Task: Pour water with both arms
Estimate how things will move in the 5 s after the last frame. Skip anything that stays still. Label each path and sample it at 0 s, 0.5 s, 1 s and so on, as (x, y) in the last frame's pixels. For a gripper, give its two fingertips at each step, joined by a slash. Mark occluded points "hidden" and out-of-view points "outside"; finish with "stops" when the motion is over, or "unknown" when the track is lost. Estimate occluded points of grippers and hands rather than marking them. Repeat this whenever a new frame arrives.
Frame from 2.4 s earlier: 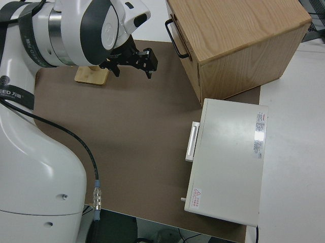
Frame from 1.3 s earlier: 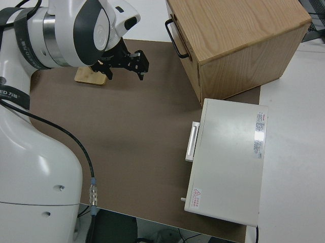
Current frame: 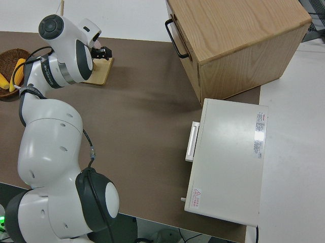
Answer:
pink mug: (91, 51) (91, 51) (91, 51) (91, 49) (94, 48) (96, 59) (99, 76) (100, 92) (79, 96) (58, 100) (40, 103)
right gripper: (87, 59)/(108, 60) (90, 54)/(103, 55) (92, 50)/(98, 50) (93, 48)/(97, 48) (95, 46)/(100, 47) (98, 58)/(103, 59) (102, 75)/(106, 76) (104, 91)/(108, 92) (82, 97)/(86, 99) (60, 104)/(64, 106) (42, 109)/(45, 111)

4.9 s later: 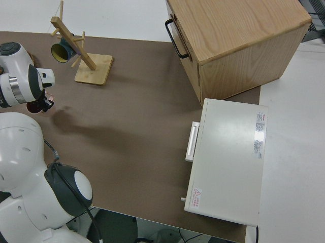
right gripper: (42, 109)/(45, 111) (41, 110)/(44, 112) (35, 106)/(44, 111) (34, 96)/(49, 105) (46, 87)/(67, 97) (76, 85)/(102, 91) (106, 83)/(136, 85) (119, 82)/(150, 83) stops

